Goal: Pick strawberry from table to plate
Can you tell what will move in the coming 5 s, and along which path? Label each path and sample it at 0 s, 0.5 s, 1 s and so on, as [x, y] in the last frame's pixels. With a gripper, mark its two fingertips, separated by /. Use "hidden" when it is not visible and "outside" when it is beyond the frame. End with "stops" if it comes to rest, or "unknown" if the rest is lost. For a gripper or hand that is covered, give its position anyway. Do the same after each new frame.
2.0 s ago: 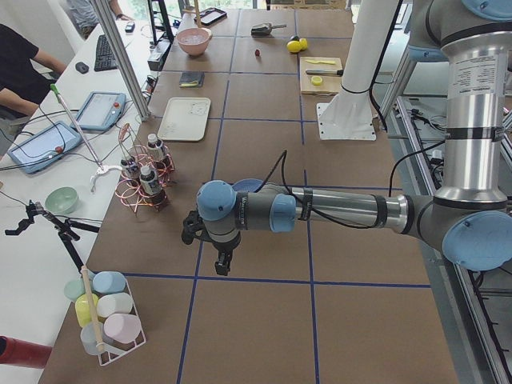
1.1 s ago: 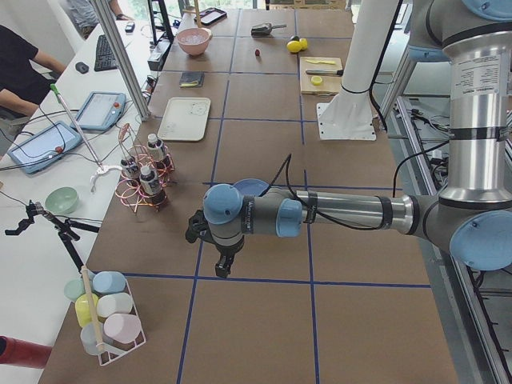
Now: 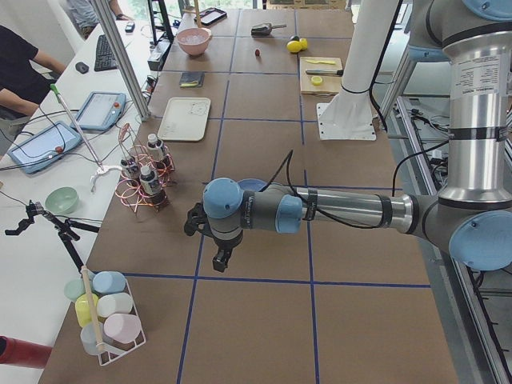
blue plate: [251, 199] [251, 199] [251, 199] [251, 199] [251, 199] [251, 199] [252, 198] [251, 189] [247, 154] [251, 131] [256, 113]
robot's left gripper: [224, 265]/[236, 238] [223, 262]/[235, 236] [230, 248]/[241, 222] [239, 240]/[247, 217] [241, 235]/[247, 214] [242, 231]/[248, 212] [244, 229]/[250, 213] [247, 214]/[247, 212] [244, 165]/[244, 164] [255, 130]/[255, 129] [258, 129]/[258, 128]

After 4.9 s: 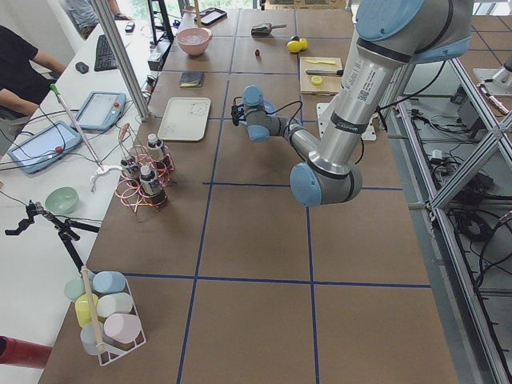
red strawberry: [258, 53] [258, 53] [258, 53] [258, 53] [258, 53] [258, 53] [258, 53] [258, 53] [258, 53] [256, 61] [255, 71]
robot's left gripper: [258, 129]/[258, 128] [260, 130]/[260, 129] [262, 130]/[262, 130] [260, 132]/[259, 124] [254, 135]/[253, 119] [250, 145]/[251, 128] [251, 147]/[252, 129] [251, 146]/[252, 129] [251, 147]/[252, 129] [251, 147]/[252, 129] [251, 158]/[254, 139]
robot's right gripper: [262, 13]/[261, 10] [262, 13]/[261, 10] [262, 13]/[261, 10] [263, 17]/[261, 13] [260, 36]/[259, 30] [256, 55]/[256, 48] [256, 58]/[255, 52] [256, 58]/[256, 53] [256, 58]/[256, 54] [255, 57]/[255, 55] [251, 68]/[251, 67]

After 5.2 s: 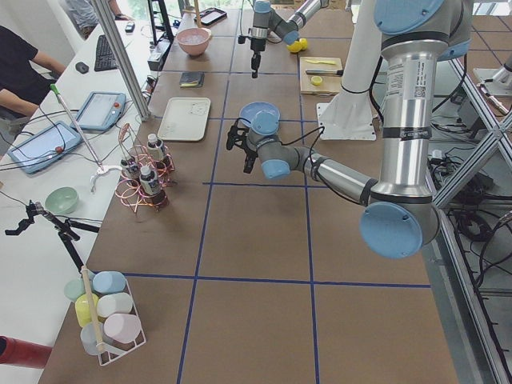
red strawberry: [254, 75] [262, 99] [264, 110] [263, 113] stops
robot's left gripper: [247, 167]/[252, 149] [245, 196]/[253, 177] [244, 207]/[254, 188] [244, 207]/[254, 187] [243, 207]/[254, 187] [243, 207]/[254, 187] [243, 207]/[254, 187] [243, 208]/[254, 187] [244, 210]/[255, 190] [232, 234]/[246, 214] [220, 268]/[236, 245]
robot's right gripper: [252, 76]/[253, 75] [260, 101]/[261, 99] [260, 118]/[262, 115] [260, 119]/[262, 116] [260, 118]/[262, 115] [259, 119]/[261, 115] [259, 119]/[261, 116] [258, 119]/[263, 111] [259, 88]/[264, 81] [259, 46]/[261, 38] [252, 15]/[251, 10]

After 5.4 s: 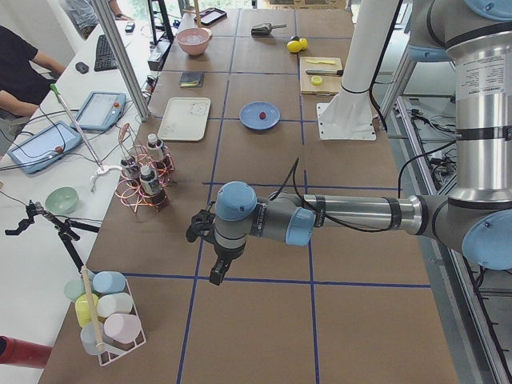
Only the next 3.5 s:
robot's left gripper: [218, 279]/[233, 254] [222, 278]/[233, 251] [230, 272]/[240, 244] [232, 272]/[242, 245] [225, 266]/[236, 239] [219, 268]/[231, 241] stops

